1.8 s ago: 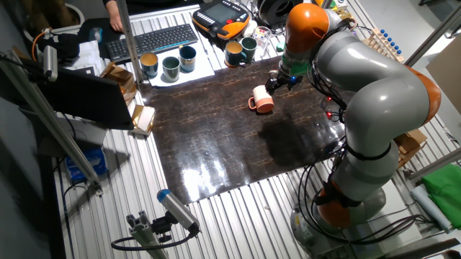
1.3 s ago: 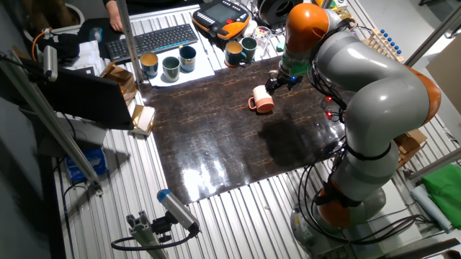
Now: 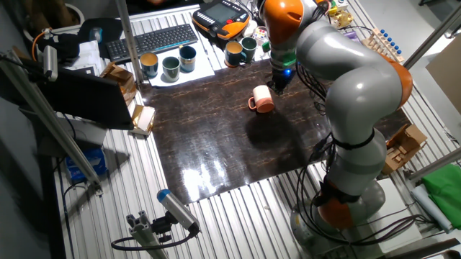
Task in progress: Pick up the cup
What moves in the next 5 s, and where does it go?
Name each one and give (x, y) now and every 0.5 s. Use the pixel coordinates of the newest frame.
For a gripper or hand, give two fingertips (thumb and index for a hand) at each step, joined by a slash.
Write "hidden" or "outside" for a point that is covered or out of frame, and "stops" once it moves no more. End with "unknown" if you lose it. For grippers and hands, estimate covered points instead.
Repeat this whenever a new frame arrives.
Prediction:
human hand: (162, 1)/(158, 4) (153, 8)/(156, 11) stops
gripper: (279, 93)/(279, 93) (279, 93)/(279, 93) (279, 93)/(279, 93) (279, 93)/(279, 93) (270, 91)/(270, 91) (259, 90)/(259, 90) (253, 93)/(253, 93) (251, 96)/(251, 96) (251, 96)/(251, 96) (247, 98)/(251, 96) (245, 101)/(251, 99)

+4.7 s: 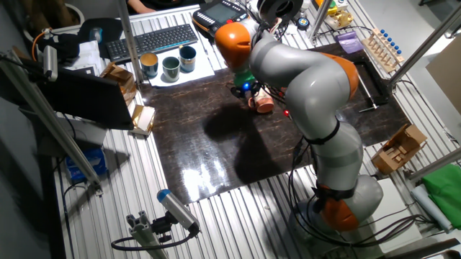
pink and white mug: (262, 99) (262, 99) (262, 99) (262, 99) (262, 100) (264, 100) (267, 99) (269, 96) (270, 94) (274, 91) (283, 89)
gripper: (245, 99)/(251, 97) (245, 101)/(251, 100) (244, 103)/(250, 101) (244, 103)/(250, 101) (246, 103)/(252, 102) (248, 103)/(254, 101) (249, 103)/(256, 101) (253, 101)/(255, 101) (254, 99)/(255, 99) (258, 97)/(259, 97) (267, 96)/(268, 96)

